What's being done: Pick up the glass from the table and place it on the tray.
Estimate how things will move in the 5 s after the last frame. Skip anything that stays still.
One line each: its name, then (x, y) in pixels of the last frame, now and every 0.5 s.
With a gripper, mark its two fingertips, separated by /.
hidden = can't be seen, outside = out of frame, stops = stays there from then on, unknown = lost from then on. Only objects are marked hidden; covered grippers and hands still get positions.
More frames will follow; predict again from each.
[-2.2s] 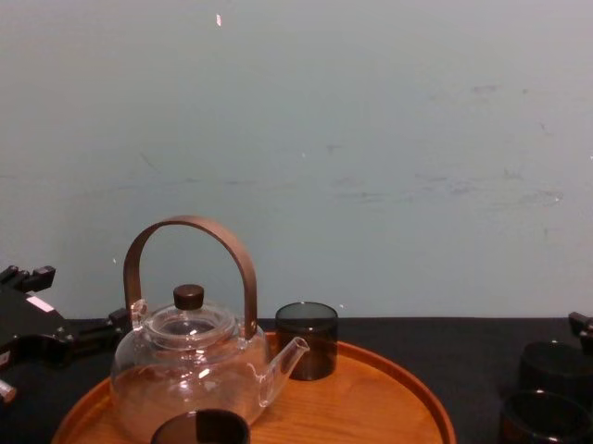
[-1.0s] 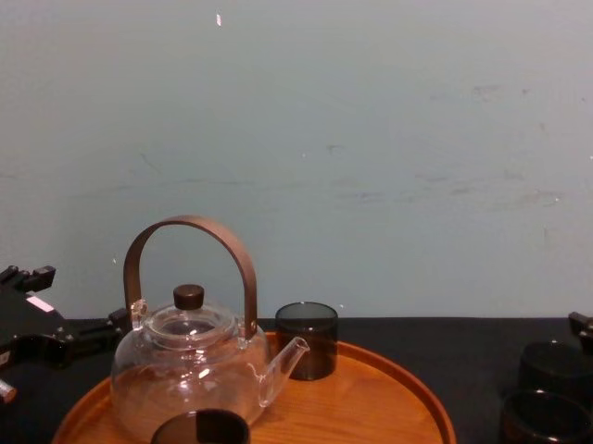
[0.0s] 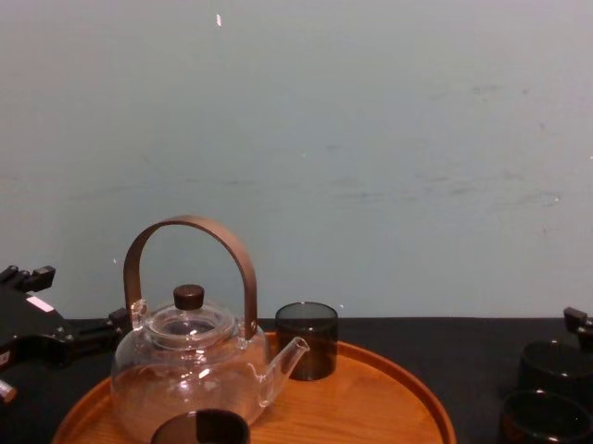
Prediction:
right gripper: (568, 316)/(591, 277) (555, 343)/(591, 301) (549, 403)/(591, 354) (550, 422)/(591, 371) (542, 435)/(591, 388) (522, 442)/(587, 401) (500, 442)/(570, 402) (496, 442)/(563, 401) (493, 442)/(555, 400) (491, 442)/(549, 404) (490, 442)/(546, 408)

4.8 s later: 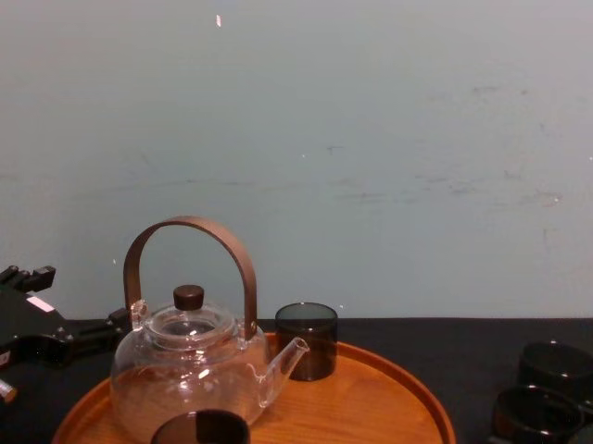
smoky brown glass: (536, 429) (536, 428) (528, 400) (479, 377) (409, 379) (360, 403) (352, 415) (344, 426) (339, 433) (338, 437) (337, 440)
right gripper: (490, 442)/(547, 408) (490, 442)/(546, 407) (483, 415)/(538, 378) (433, 388)/(488, 348) (364, 391)/(421, 349) (315, 424)/(374, 375) (308, 431)/(366, 389) (300, 439)/(358, 403) (296, 442)/(353, 412) (299, 442)/(360, 401) (302, 442)/(367, 391)

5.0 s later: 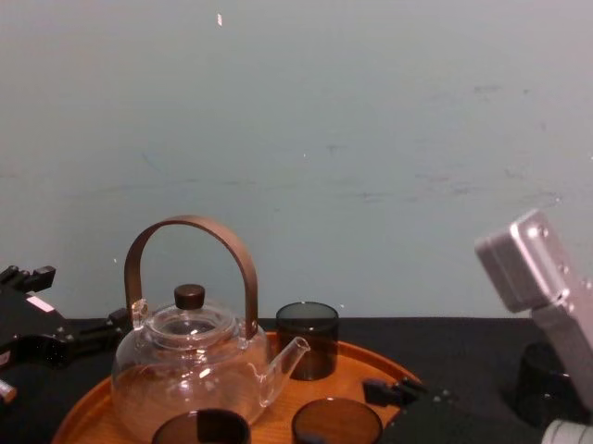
right gripper: (302, 442)/(367, 391) (399, 346)/(466, 300) (498, 364)/(563, 325) (558, 364)/(591, 325) outside (580, 379)/(591, 337) (556, 380)/(591, 339) (538, 375)/(591, 337) (523, 369)/(581, 348) (516, 367)/(574, 348) (515, 371)/(572, 352)

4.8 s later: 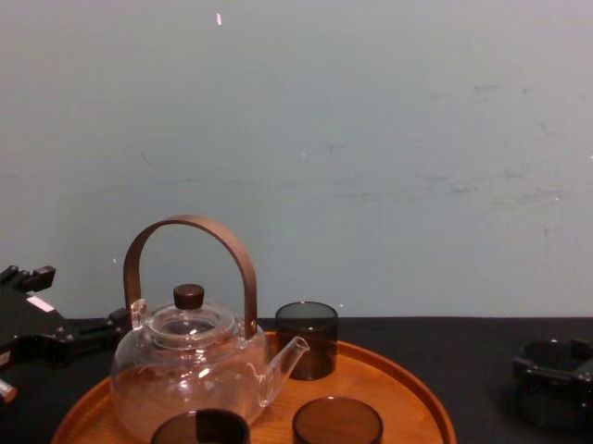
smoky gray glass: (556, 387) (556, 387) (555, 386) (554, 386) (551, 380) (524, 340) (462, 320) (424, 326) (416, 327) (408, 332) (400, 340)
right gripper: (516, 367)/(574, 348) (512, 377)/(569, 358) (514, 376)/(568, 358) (515, 375)/(568, 358) (512, 370)/(565, 352) (485, 332)/(538, 309) (424, 312)/(475, 287) (386, 318)/(435, 291) (379, 321)/(427, 293) (371, 326)/(420, 297) (364, 335)/(413, 306)

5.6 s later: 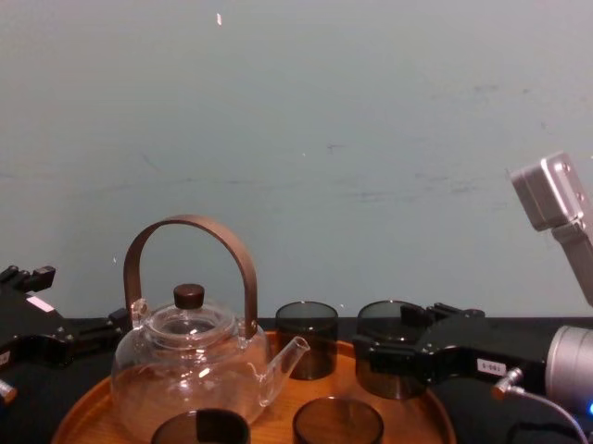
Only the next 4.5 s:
smoky gray glass: (392, 350) (387, 361) (386, 371) (385, 388) stops
right gripper: (356, 346)/(404, 315) (352, 357)/(399, 327) (350, 366)/(398, 336) (350, 367)/(400, 333) (358, 351)/(408, 319) (393, 292)/(446, 263) (461, 259)/(516, 230) outside outside outside

